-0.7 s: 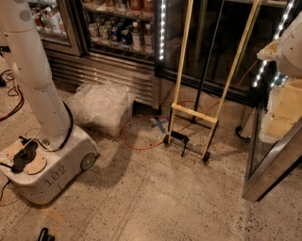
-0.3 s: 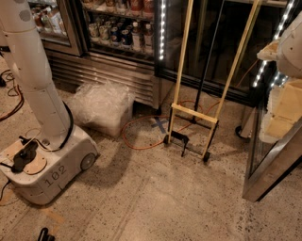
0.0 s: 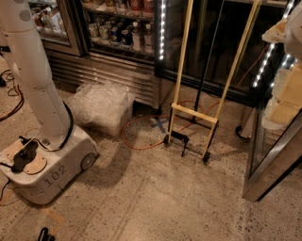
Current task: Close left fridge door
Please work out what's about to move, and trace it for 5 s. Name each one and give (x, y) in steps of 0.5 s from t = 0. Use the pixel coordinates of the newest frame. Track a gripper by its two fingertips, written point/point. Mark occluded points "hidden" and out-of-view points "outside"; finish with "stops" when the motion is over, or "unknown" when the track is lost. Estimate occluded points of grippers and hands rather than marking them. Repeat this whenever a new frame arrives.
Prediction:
steel-framed glass fridge door: (279, 125) (279, 125) (279, 125) (279, 125) (279, 125) (279, 125) (279, 125) (277, 105) (276, 85) (264, 84) (252, 80)
robot gripper: (267, 127)/(263, 37) (256, 103)/(256, 29) (244, 92)/(248, 31) (241, 94)/(246, 36) (238, 104)/(243, 51) (235, 112)/(240, 64) (236, 110)/(238, 64) (235, 108)/(235, 64) (235, 107)/(231, 64) stops

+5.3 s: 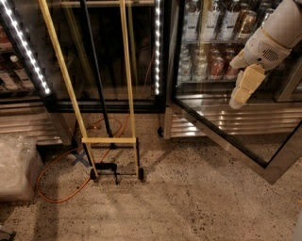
steel-framed glass fridge door: (244, 75) (244, 83) (244, 85) (244, 83) (226, 79) (235, 81) (235, 81) (235, 82) (233, 82) (231, 81) (229, 80)
robot gripper: (235, 107)/(230, 64) (234, 106)/(230, 64) (235, 107)/(230, 64) (235, 107)/(231, 64) (235, 107)/(229, 67) (234, 106)/(227, 70) (235, 107)/(227, 72) (229, 101)/(226, 77) (229, 97)/(227, 81) (231, 94)/(228, 83) (233, 90)/(229, 86)

